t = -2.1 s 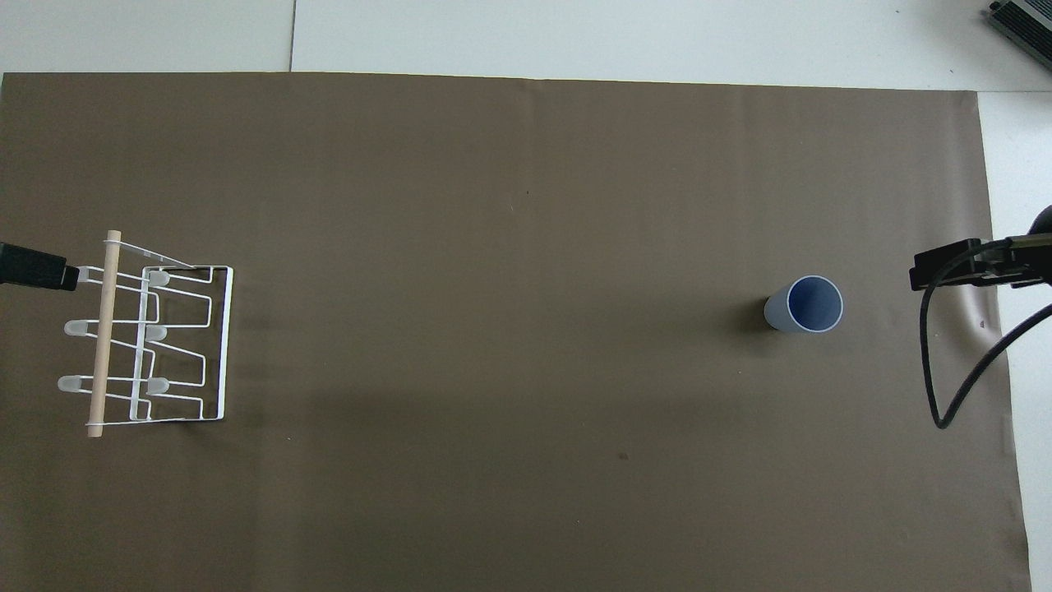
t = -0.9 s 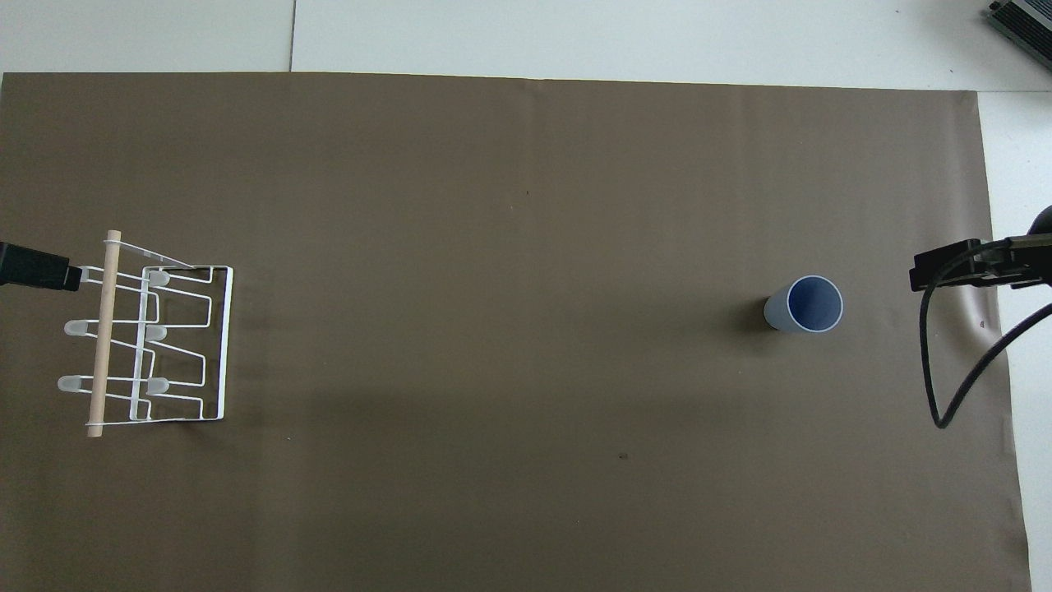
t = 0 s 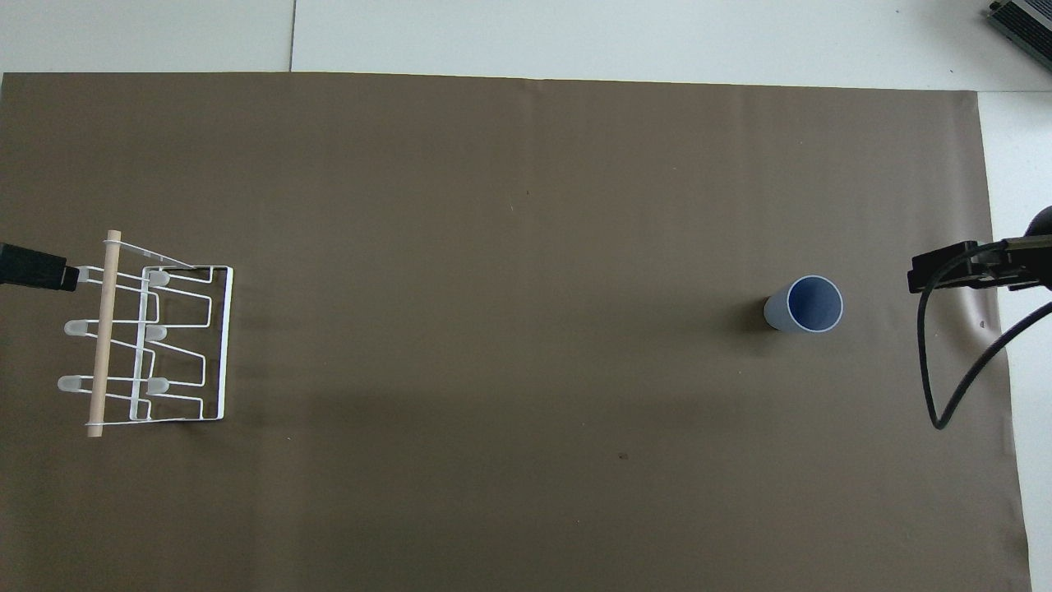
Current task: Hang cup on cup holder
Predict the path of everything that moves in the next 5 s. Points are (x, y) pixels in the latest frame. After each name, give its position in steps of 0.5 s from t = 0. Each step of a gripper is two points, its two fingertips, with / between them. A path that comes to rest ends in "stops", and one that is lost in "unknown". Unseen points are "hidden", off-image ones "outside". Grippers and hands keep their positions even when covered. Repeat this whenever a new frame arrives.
robot's right gripper: (1013, 280)/(918, 282) (1012, 281)/(917, 283) (1009, 287)/(914, 289) (1008, 282)/(914, 284) (1002, 283)/(910, 284) (1003, 283)/(917, 289) (980, 286)/(903, 296) (917, 274)/(851, 282) (888, 274)/(825, 284) (867, 286)/(819, 295) (839, 289)/(835, 290)

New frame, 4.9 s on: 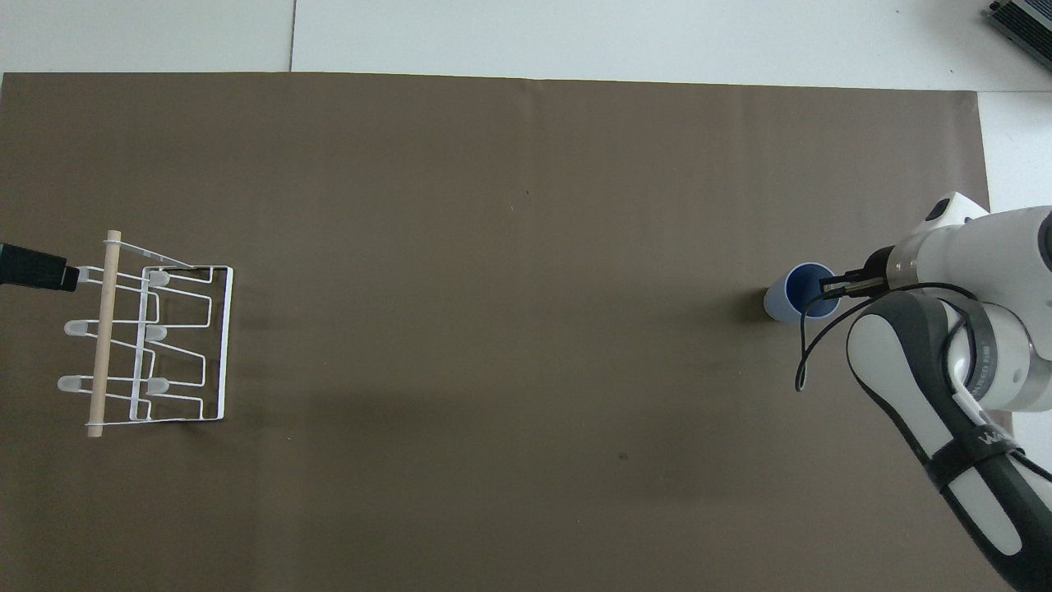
blue plastic cup: (802, 293) (804, 291) (779, 258) (708, 218) (637, 237) (576, 264) (512, 282) (475, 285) stops
robot's left gripper: (76, 277)/outside (76, 277)/outside (76, 277)/outside (76, 277)/outside (74, 277)/outside (82, 282)/outside (175, 286)/(117, 233) (321, 317)/(288, 236) (359, 336)/(343, 242) (454, 340)/(431, 243) (471, 346)/(449, 253)
robot's right gripper: (843, 290)/(835, 292) (841, 285)/(838, 286) (826, 257)/(822, 257) (768, 219)/(766, 219) (680, 240)/(679, 239) (623, 273)/(623, 271) (558, 294)/(558, 293) (515, 294)/(515, 293) stops

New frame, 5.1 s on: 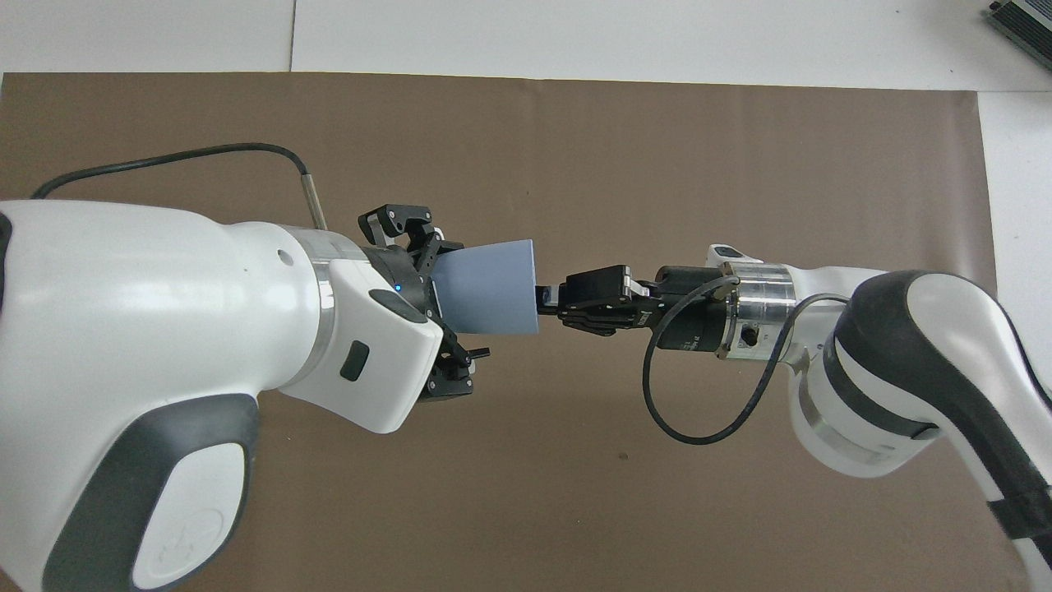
blue plastic cup: (473, 289) (475, 291) (480, 294) (481, 297) (482, 302) (455, 295) (370, 279) (301, 271) (191, 267) (130, 273) (120, 274)
robot's left gripper: (475, 346)/(453, 254) (483, 333)/(461, 256) (489, 335)/(463, 259) (489, 342)/(463, 267) (485, 342)/(459, 268) (467, 339)/(440, 266) (335, 314)/(305, 249) (224, 309)/(194, 242) (163, 304)/(142, 239) (138, 302)/(125, 240) (126, 299)/(117, 239)
robot's right gripper: (517, 300)/(517, 298) (517, 301)/(517, 299) (522, 301)/(522, 299) (523, 302)/(522, 298) (534, 303)/(531, 288) (641, 312)/(616, 294) (741, 307)/(685, 303) (850, 276)/(779, 282) (971, 276)/(881, 282) stops

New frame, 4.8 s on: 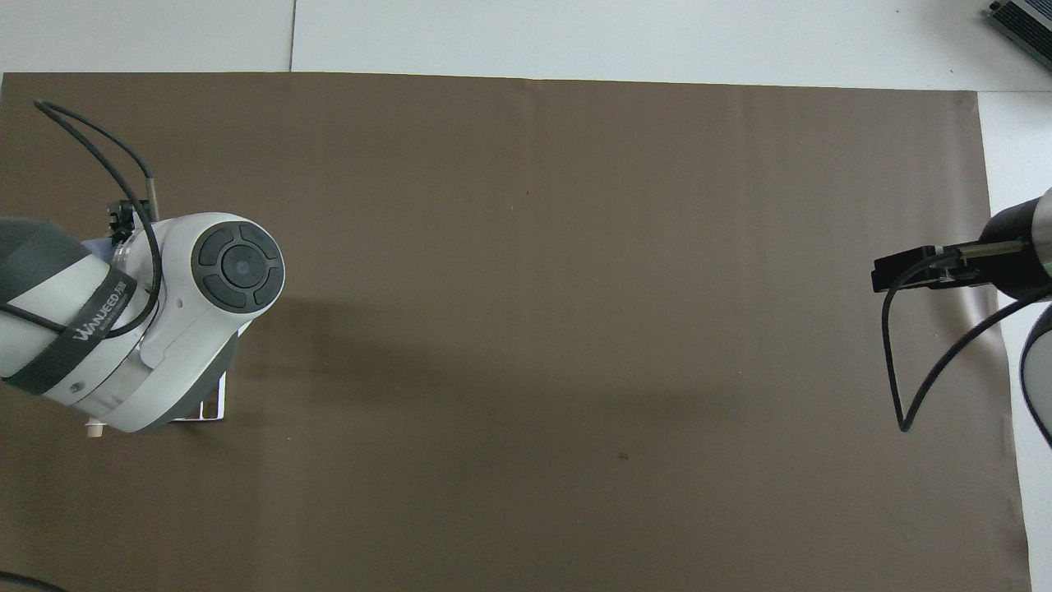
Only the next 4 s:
blue plastic cup: (122, 273) (117, 275) (122, 279) (144, 282) (168, 289) (182, 293) stops
robot's left gripper: (132, 301)/(123, 240) (130, 305)/(123, 246) (133, 310)/(125, 239) (132, 309)/(113, 236) (168, 323)/(116, 264) (160, 310)/(83, 283) (93, 268)/outside (63, 263)/outside (69, 273)/outside

